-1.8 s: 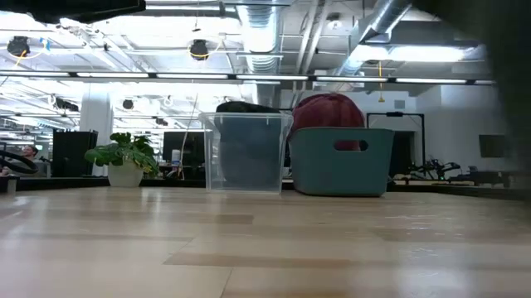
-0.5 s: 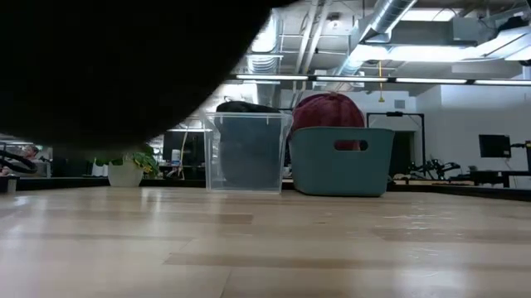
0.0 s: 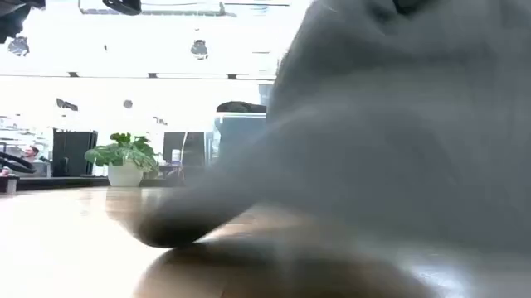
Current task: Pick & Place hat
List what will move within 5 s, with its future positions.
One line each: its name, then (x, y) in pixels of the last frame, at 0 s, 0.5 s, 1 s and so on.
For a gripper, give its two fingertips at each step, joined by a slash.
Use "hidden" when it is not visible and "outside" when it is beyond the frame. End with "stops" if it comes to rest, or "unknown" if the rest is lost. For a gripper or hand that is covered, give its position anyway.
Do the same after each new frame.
dark gray baseball cap: (390, 128) (365, 137) (253, 112) (181, 95) (181, 91) (183, 87) (163, 81) (104, 21) (71, 14) (73, 65) (75, 116)
robot's left gripper: outside outside outside outside (178, 3)/outside outside outside outside outside outside outside
robot's right gripper: (405, 13)/(405, 13) (363, 46)/(363, 46) (283, 18)/(283, 18) outside outside outside outside outside outside outside outside

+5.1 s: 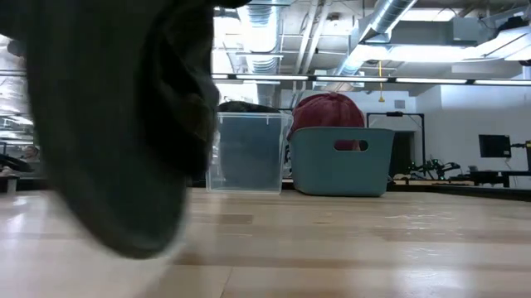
dark gray baseball cap: (123, 103) (44, 86) (59, 98) (124, 89) (137, 87) (130, 84) (125, 73) (135, 70) (148, 74) (159, 95) (176, 103)
robot's left gripper: outside outside (164, 2)/outside outside outside outside outside outside outside outside outside
robot's right gripper: outside outside outside outside outside outside outside outside outside (298, 33)/(294, 43) (355, 39)/(354, 43)

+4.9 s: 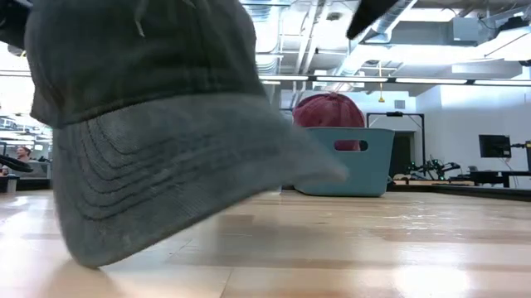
dark gray baseball cap: (166, 112) (215, 67) (225, 37) (241, 40) (238, 50) (235, 68) (236, 82) (238, 93) (237, 99) (242, 116) (246, 122)
robot's left gripper: outside outside outside outside (236, 6)/(236, 6) (241, 38)/(241, 38) (238, 44)/(238, 44) (246, 53)/(246, 53) (242, 64)/(242, 64) (250, 86)/(250, 86) (256, 96)/(256, 96)
robot's right gripper: (347, 38)/(346, 40) (364, 65)/(361, 72) (351, 124)/(351, 123) (320, 116)/(321, 119) (316, 151)/(317, 151) (310, 146)/(312, 147) (310, 146)/(311, 147) (310, 146)/(312, 147) (310, 146)/(312, 147) (310, 146)/(312, 147) (311, 151)/(312, 151)

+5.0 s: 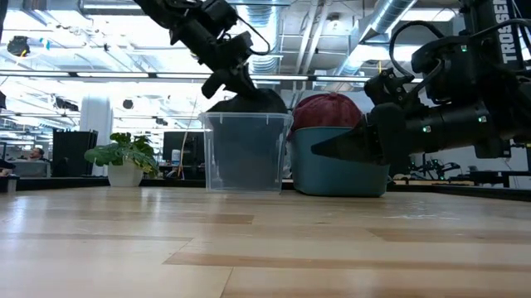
robot's left gripper: (256, 96)/(256, 96) (249, 98)/(248, 99) (248, 98)/(248, 98) (250, 100)/(249, 102) (242, 85)/(241, 87) (228, 43)/(230, 40) outside outside (130, 9)/outside (110, 33)/(96, 17) (109, 59)/(96, 47)
robot's right gripper: (311, 151)/(312, 151) (311, 151)/(312, 152) (311, 151)/(312, 152) (311, 151)/(312, 152) (312, 151)/(311, 152) (312, 151)/(312, 152) (311, 151)/(311, 156) (325, 69)/(321, 82) outside outside (483, 25)/(463, 38)

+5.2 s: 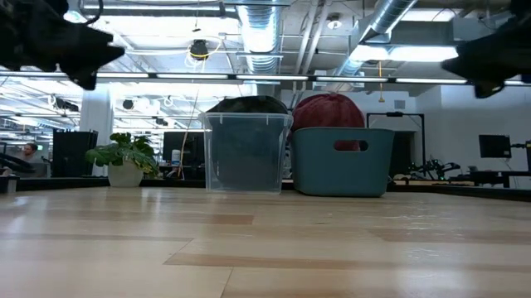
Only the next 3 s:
robot's left gripper: (122, 52)/(112, 42) (145, 65)/(137, 56) (155, 89)/(151, 83) stops
robot's right gripper: (456, 52)/(442, 64) (400, 83)/(391, 90) (391, 100)/(386, 108) stops

